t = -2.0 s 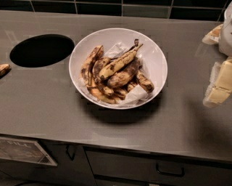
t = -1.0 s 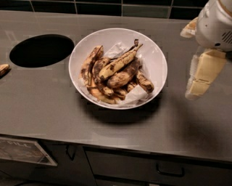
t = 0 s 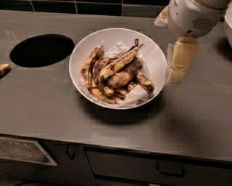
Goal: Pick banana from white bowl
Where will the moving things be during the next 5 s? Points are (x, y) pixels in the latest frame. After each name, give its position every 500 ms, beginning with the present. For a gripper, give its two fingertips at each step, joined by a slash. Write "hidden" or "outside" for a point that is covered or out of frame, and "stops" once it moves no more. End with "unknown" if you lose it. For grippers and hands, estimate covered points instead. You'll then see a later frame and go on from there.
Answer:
robot gripper: (156, 24)/(171, 85) (142, 19)/(158, 76) (129, 23)/(148, 75) (120, 27)/(140, 75) (115, 26)/(135, 70) (115, 32)/(134, 71) (115, 41)/(133, 73) (118, 47)/(132, 70) (117, 42)/(131, 65) (117, 35)/(131, 60) (115, 32)/(130, 58)

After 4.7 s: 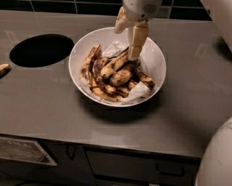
robot gripper: (117, 32)/(133, 59) (115, 32)/(129, 57) (114, 35)/(128, 58) (114, 39)/(127, 61) (113, 43)/(127, 64) (115, 48)/(127, 64) (117, 53)/(127, 65) (117, 52)/(123, 61) (116, 50)/(122, 57) (116, 48)/(122, 57) (114, 48)/(123, 59)

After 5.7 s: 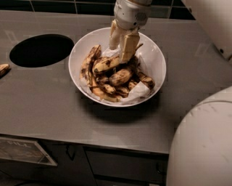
spotted yellow banana: (116, 61) (116, 61) (116, 61) (116, 61) (116, 61) (116, 61) (116, 61) (116, 61) (116, 61) (116, 59) (118, 53)
robot gripper: (112, 48)/(123, 62) (112, 49)/(122, 62) (110, 49)/(121, 62) (109, 49)/(120, 61) (109, 51)/(119, 64) (109, 53)/(119, 66) (108, 55)/(118, 68) (108, 57)/(117, 69) (108, 57)/(116, 68) (108, 55)/(115, 64) (110, 49)/(116, 58)

